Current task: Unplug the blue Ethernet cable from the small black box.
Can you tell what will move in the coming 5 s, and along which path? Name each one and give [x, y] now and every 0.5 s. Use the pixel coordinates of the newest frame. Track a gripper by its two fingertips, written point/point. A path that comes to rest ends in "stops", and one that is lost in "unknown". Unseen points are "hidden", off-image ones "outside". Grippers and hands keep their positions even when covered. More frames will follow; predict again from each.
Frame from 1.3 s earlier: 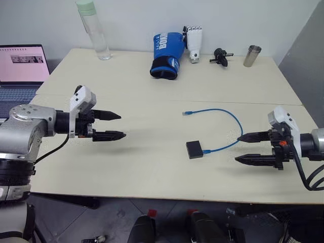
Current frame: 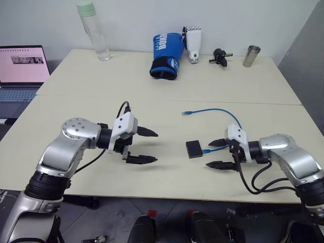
small black box: [194, 149] [195, 149] [196, 147] [195, 134] [188, 117] [182, 100] [179, 97] [178, 100] [177, 103] [179, 100] [179, 99]
blue Ethernet cable: [217, 129] [217, 129] [217, 130] [217, 125] [216, 117] [215, 109] [214, 108] [215, 109] [215, 112] [213, 112] [212, 113]
left gripper: [158, 136]/[158, 159] [161, 135]/[161, 158] [163, 133]/[164, 156] [164, 116]/[168, 135] [171, 105]/[176, 120] [179, 93]/[184, 105] [180, 94]/[183, 101] [179, 99]/[181, 102] [178, 102]/[180, 105] [180, 99]/[182, 102] [181, 98]/[182, 101]
right gripper: [208, 144]/[206, 164] [208, 148]/[206, 162] [208, 149]/[206, 157] [207, 137]/[206, 140] [201, 119]/[200, 123] [195, 101]/[195, 106] [192, 97]/[193, 102] [195, 99]/[195, 110] [199, 101]/[196, 117] [192, 98]/[188, 112] [191, 99]/[187, 110]

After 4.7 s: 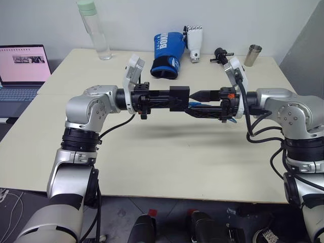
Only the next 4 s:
small black box: [179, 99] [180, 99] [180, 99] [180, 99] [180, 99] [177, 101] [178, 102] [179, 102] [158, 95]
blue Ethernet cable: [213, 112] [212, 114] [213, 117] [214, 117] [213, 117] [225, 121] [219, 131] [221, 137] [221, 137]
left gripper: [181, 98]/[182, 101] [181, 98]/[182, 101] [181, 98]/[183, 101] [182, 98]/[183, 101] [182, 98]/[183, 101] [178, 100]/[180, 103] [180, 101]/[182, 104] [180, 101]/[182, 104] [159, 93]/[161, 97]
right gripper: [189, 96]/[184, 110] [193, 101]/[189, 110] [193, 104]/[190, 109] [191, 104]/[188, 108] [191, 104]/[189, 108] [217, 112]/[215, 116] [212, 139]/[211, 142] [213, 140]/[209, 155] [222, 82]/[215, 98]

